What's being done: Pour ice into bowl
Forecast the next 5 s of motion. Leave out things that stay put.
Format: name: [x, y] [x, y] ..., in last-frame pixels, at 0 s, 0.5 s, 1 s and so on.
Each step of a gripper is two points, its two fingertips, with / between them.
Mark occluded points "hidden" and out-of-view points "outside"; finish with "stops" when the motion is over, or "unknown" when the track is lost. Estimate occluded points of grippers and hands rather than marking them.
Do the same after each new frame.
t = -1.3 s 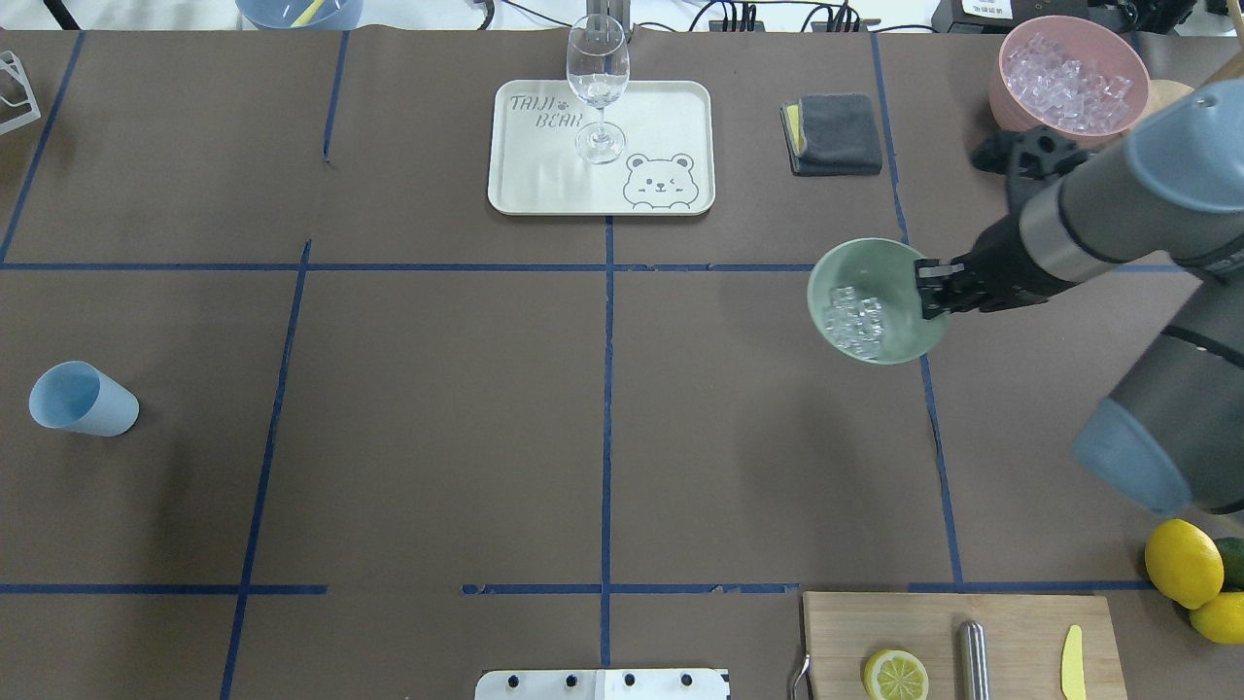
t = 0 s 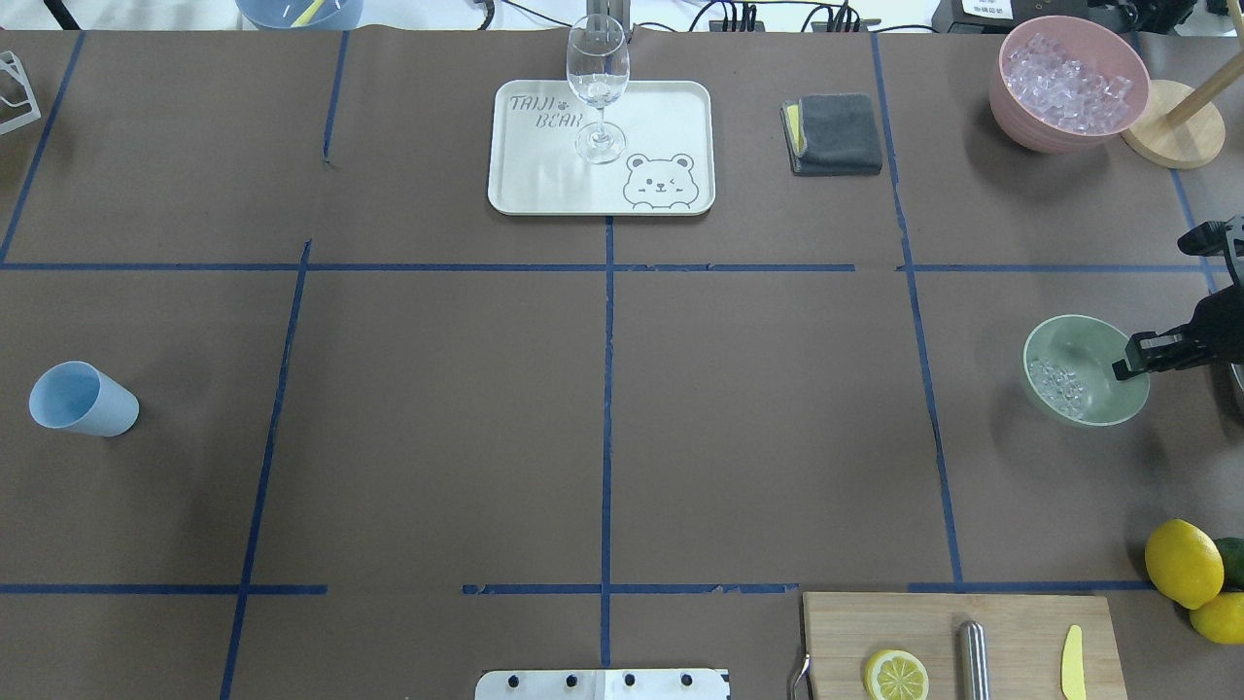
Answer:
robot's right gripper: [1120, 373]/[1123, 372] [1123, 377]/[1126, 377] [1123, 379]/[1127, 379] [1109, 372]/[1132, 372] [1142, 332]/[1199, 334] [1222, 296]/outside outside outside outside outside outside

